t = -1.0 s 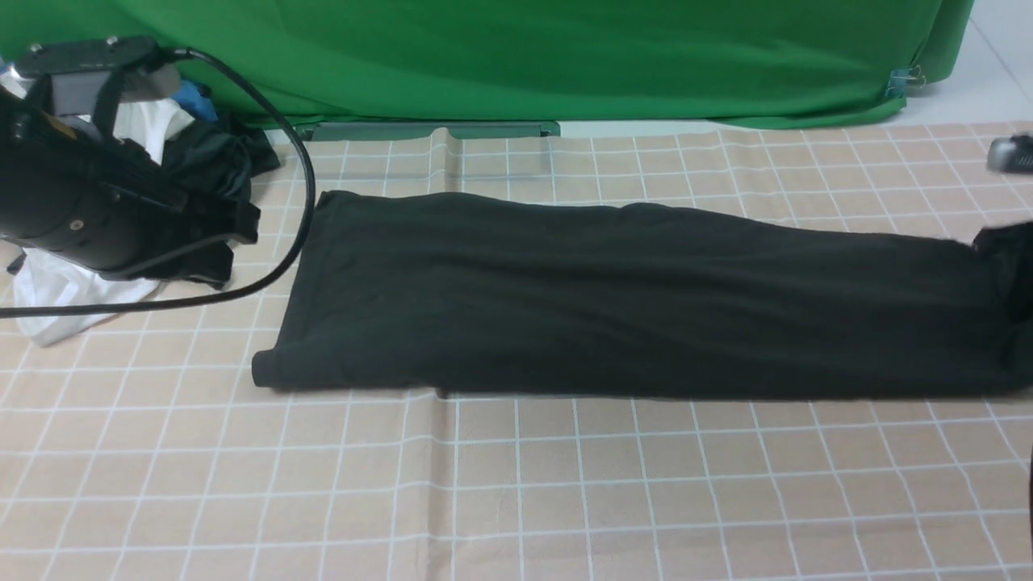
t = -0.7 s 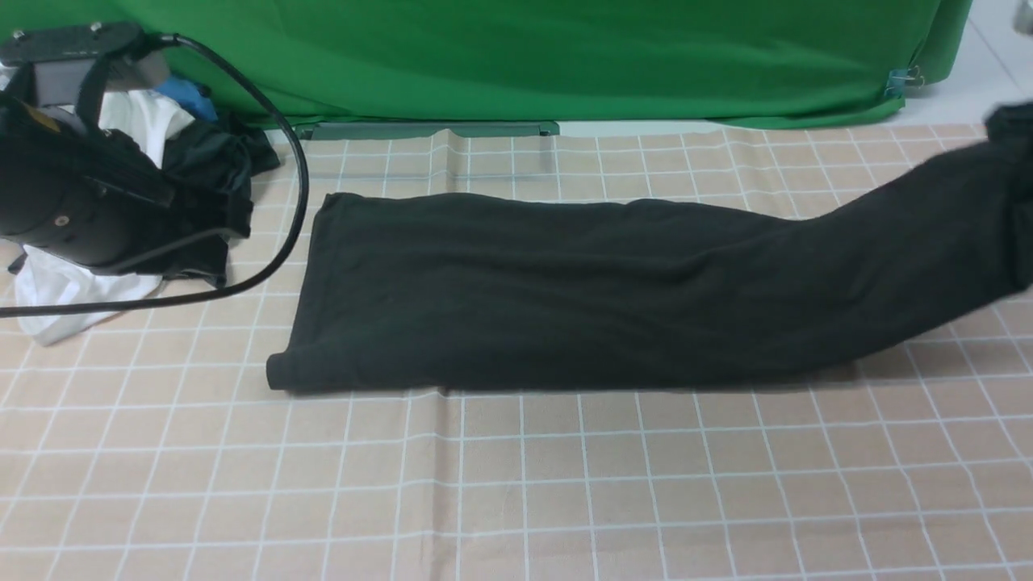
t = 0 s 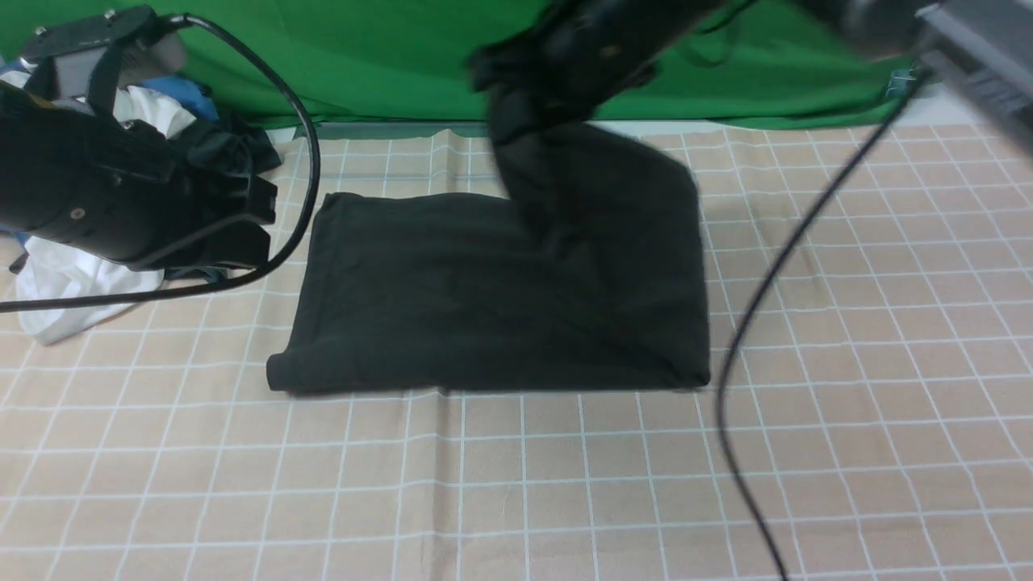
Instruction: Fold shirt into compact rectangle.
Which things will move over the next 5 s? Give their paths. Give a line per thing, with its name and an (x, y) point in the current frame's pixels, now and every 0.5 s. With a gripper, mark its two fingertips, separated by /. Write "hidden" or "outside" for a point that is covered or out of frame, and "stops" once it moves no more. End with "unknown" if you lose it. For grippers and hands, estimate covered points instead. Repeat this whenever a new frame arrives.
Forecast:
dark gray shirt: (504, 274) (473, 290) (471, 295) (471, 295) (466, 296) (462, 297) stops
robot's left gripper: (255, 247)/(257, 247) (256, 250)/(258, 250) (254, 260)/(257, 260) (227, 248)/(230, 249) (201, 252)/(204, 252) (328, 280)/(330, 280) (397, 338)/(399, 337) (352, 307)/(354, 307) (310, 305)/(312, 305) (247, 269)/(249, 268) (101, 105)/(105, 105)
robot's right gripper: (480, 131)/(490, 131) (332, 231)/(345, 231) (334, 223)/(373, 219) (419, 331)/(423, 329) (418, 249)/(422, 247) (608, 280)/(612, 278) (621, 349)/(625, 347) (621, 364)/(625, 363) (621, 364)/(625, 363) (625, 351)/(629, 350) (932, 7)/(938, 5)

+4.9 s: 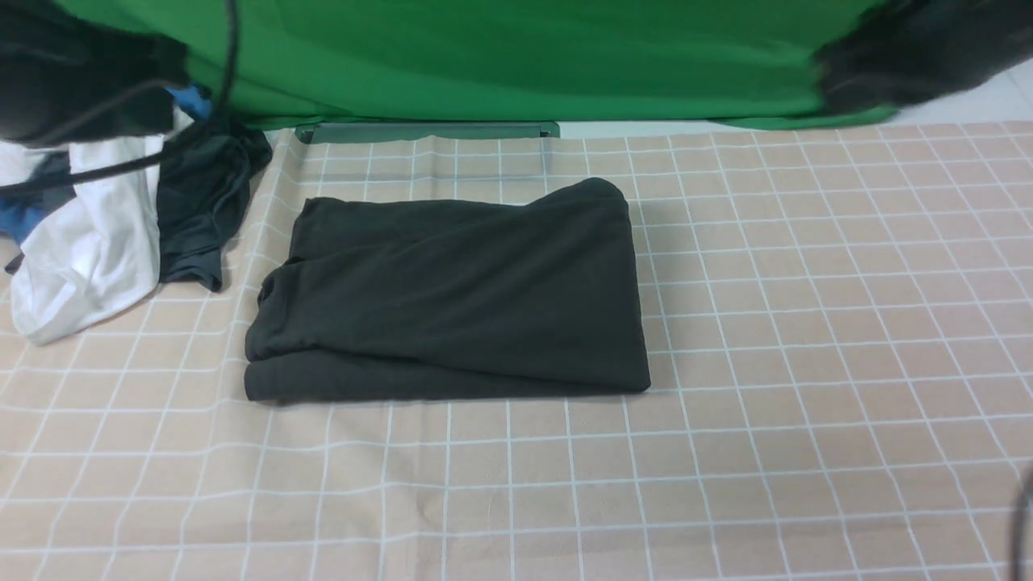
robot's left gripper: (144, 107)/(147, 106) outside outside outside outside (55, 474)/(59, 474) (43, 481)/(47, 481) stops
robot's right gripper: (850, 76)/(855, 74) outside outside outside outside outside outside outside outside outside outside

